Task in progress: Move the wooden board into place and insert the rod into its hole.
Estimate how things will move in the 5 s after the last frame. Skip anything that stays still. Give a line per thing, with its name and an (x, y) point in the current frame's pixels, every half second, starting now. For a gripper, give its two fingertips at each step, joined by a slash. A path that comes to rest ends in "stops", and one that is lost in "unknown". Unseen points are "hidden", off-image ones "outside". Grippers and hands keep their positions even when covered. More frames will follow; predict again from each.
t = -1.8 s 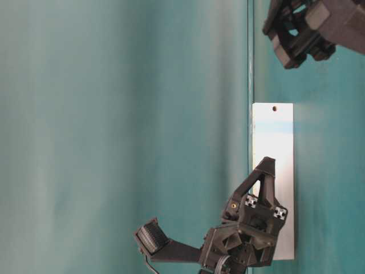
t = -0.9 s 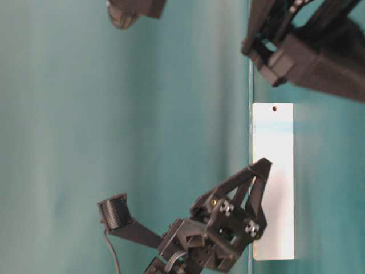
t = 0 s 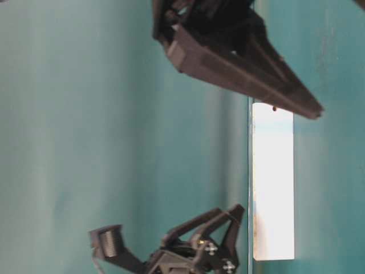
white wooden board: (273, 182) (273, 182) (273, 182) (274, 181) (250, 177) (240, 141) (266, 70) (302, 22) (338, 10) (345, 9) (348, 10)
left gripper: (241, 206)/(220, 210) (271, 197)/(247, 200) (298, 197)/(262, 203) (292, 195)/(268, 201) (269, 191)/(246, 198) (263, 156)/(242, 166) (293, 88)/(268, 103) (331, 19)/(303, 38) (360, 1)/(339, 5) (364, 0)/(347, 0) (364, 0)/(346, 0)
right gripper: (318, 114)/(364, 20) (260, 120)/(339, 49) (266, 116)/(344, 45) (256, 121)/(333, 52) (210, 104)/(273, 33) (172, 94)/(222, 22) (151, 90)/(194, 18) (142, 89)/(182, 17) (140, 89)/(180, 17) (147, 85)/(189, 12) (156, 80)/(198, 7)

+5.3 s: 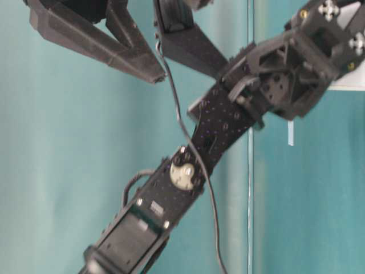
left gripper: (364, 0)/(345, 0) (364, 53)/(337, 70) (364, 60)/(351, 77) (364, 64)/(352, 81) (364, 67)/(350, 84) stops
right gripper: (160, 78)/(204, 4) (158, 75)/(198, 4) (177, 60)/(219, 1) outside outside outside outside outside outside outside outside

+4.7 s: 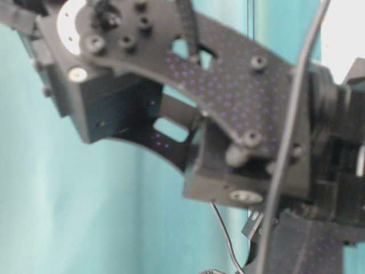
white wooden board: (352, 14) (352, 14) (352, 14) (352, 14) (352, 14) (352, 14) (352, 14) (352, 14) (352, 17) (352, 23) (355, 29)
small wooden rod: hidden hidden hidden hidden hidden hidden (210, 204) (142, 122) (168, 55) (211, 38) (251, 40)
left gripper: (364, 68)/(349, 86) (364, 68)/(349, 86) (364, 68)/(349, 86) (364, 68)/(349, 86) (364, 68)/(349, 86) (364, 68)/(349, 86) (364, 68)/(349, 86) (364, 67)/(348, 85) (364, 65)/(345, 83) (364, 63)/(346, 81) (364, 62)/(351, 78)
right gripper: outside outside outside outside outside outside (198, 232)/(197, 219) (125, 140)/(129, 131) (153, 67)/(157, 61) (197, 47)/(202, 43) (236, 49)/(242, 44)

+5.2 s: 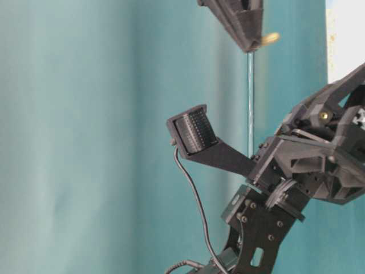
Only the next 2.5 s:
small wooden rod: (266, 41) (304, 41) (319, 49) (323, 45) (331, 41) hidden
right gripper: (251, 50)/(257, 45) (288, 52)/(295, 46) (303, 60)/(310, 54) (307, 55)/(315, 49) (318, 46)/(326, 41) (323, 44)/(331, 38)

